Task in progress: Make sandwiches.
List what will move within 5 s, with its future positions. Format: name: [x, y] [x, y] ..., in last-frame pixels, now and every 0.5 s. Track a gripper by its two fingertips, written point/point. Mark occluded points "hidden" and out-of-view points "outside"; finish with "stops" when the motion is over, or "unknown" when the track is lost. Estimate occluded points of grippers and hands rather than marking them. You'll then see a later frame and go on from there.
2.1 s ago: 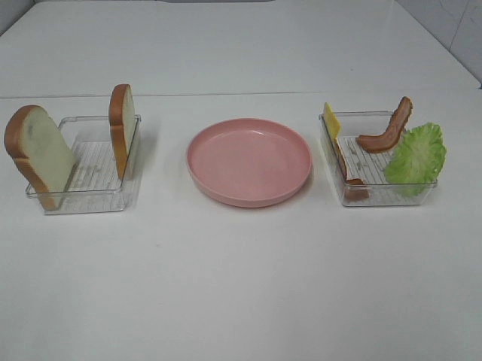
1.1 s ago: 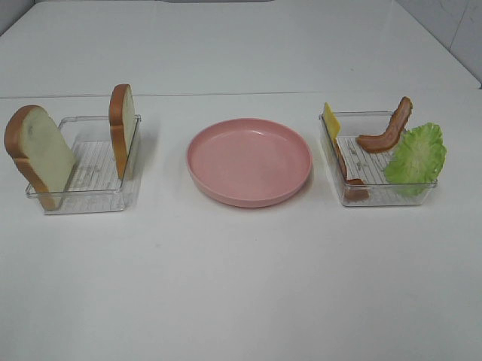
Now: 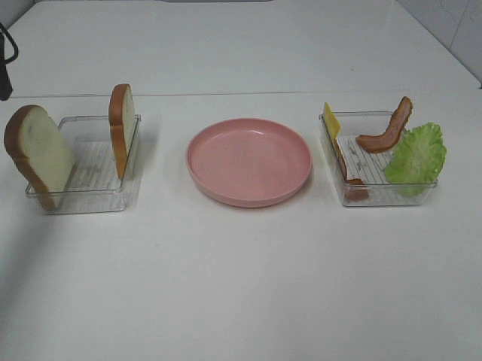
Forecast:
bread slice: [40, 156] [40, 156] [40, 156] [40, 156] [43, 157] [30, 106] [8, 20] hidden [229, 87] [257, 128] [262, 142]
left gripper: [6, 100]/[0, 98] [60, 128]/[0, 126] [73, 142]/[2, 140] [68, 154]/[5, 144] [53, 153]/[20, 144] outside outside outside [232, 76]/[215, 83] [259, 116]/[243, 123] [263, 131]/[247, 137]

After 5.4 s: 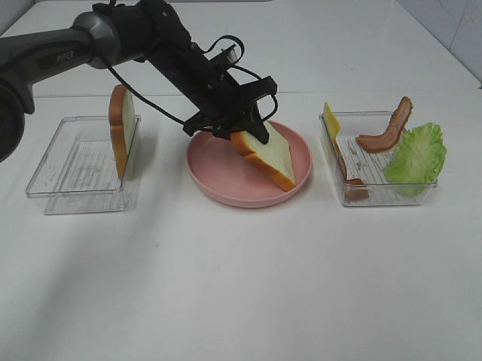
bread slice: [266, 154] [259, 157] [253, 161] [249, 162] stops

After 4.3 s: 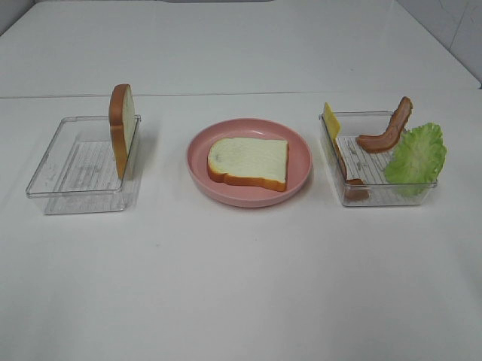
green lettuce leaf: [416, 159] [416, 159] [416, 159] [416, 159] [419, 152] [429, 116] [439, 79] [397, 68] [278, 96] [223, 120] [226, 142]
right gripper: outside [441, 115]/[480, 126] [423, 134]/[464, 147] [412, 150]/[446, 162] [425, 146]/[432, 148] [435, 109]/[441, 111] [445, 71]/[450, 74] [402, 61]/[406, 63] [278, 90]/[282, 92] [221, 114]/[225, 115] [230, 134]/[233, 135]

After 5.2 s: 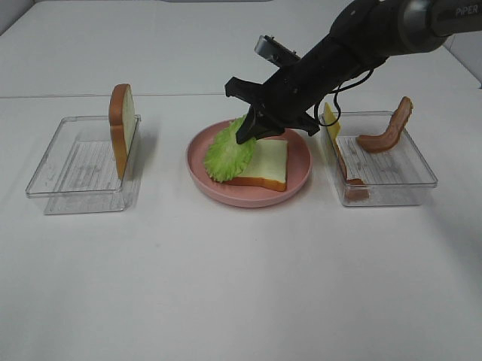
green lettuce leaf: [230, 150] [234, 154] [238, 157] stops
bacon strip: [390, 131] [390, 131] [390, 131] [390, 131] [390, 131] [390, 131] [390, 131] [390, 131] [390, 131] [390, 131] [416, 71]
right gripper: [239, 142]/[242, 143] [242, 144]/[246, 144] [248, 109]/[285, 112] [311, 69]/[367, 66] [379, 65]/[438, 63] [387, 93]/[440, 94] [380, 110]/[427, 112] [383, 115]/[419, 117] [396, 115]/[403, 116] [397, 117]/[401, 117] [416, 53]/[419, 53]

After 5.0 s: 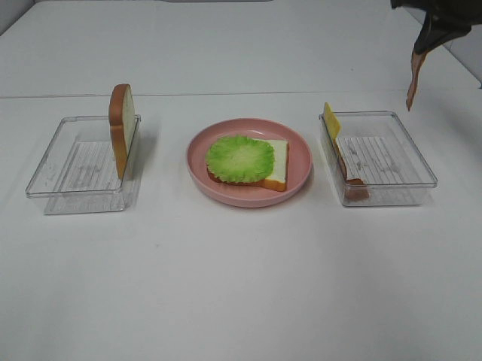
bacon strip: [416, 71] [359, 23] [230, 97] [202, 137] [224, 136] [232, 140] [245, 158] stops
right gripper: [416, 53]/[419, 53] outside [230, 75]/[234, 76] [209, 114]/[213, 114] [233, 116]/[237, 116] [242, 119]/[246, 119] [242, 124]/[267, 119] [255, 90]/[319, 79] [316, 86]/[386, 79] [319, 136]/[386, 130] [310, 168]/[371, 161]

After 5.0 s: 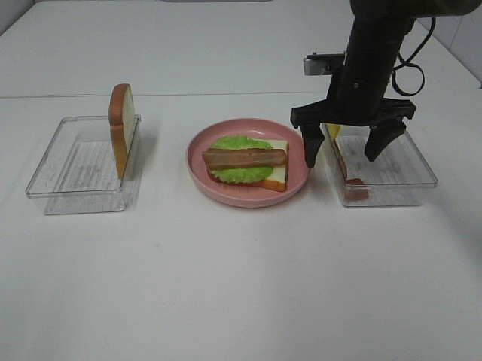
bacon strip: [349, 175] [349, 175] [349, 171] [331, 127] [269, 80] [222, 105] [216, 113] [233, 123] [245, 135] [255, 147] [256, 150]
right gripper: [310, 168]/[371, 161] [336, 165]/[357, 162] [342, 161]/[350, 160] [330, 117]/[334, 116] [272, 66]/[276, 66] [222, 91]/[227, 92] [212, 97]/[217, 98] [243, 116]/[247, 117] [250, 124]/[271, 129] [249, 127]/[291, 137] [255, 103]/[304, 110]

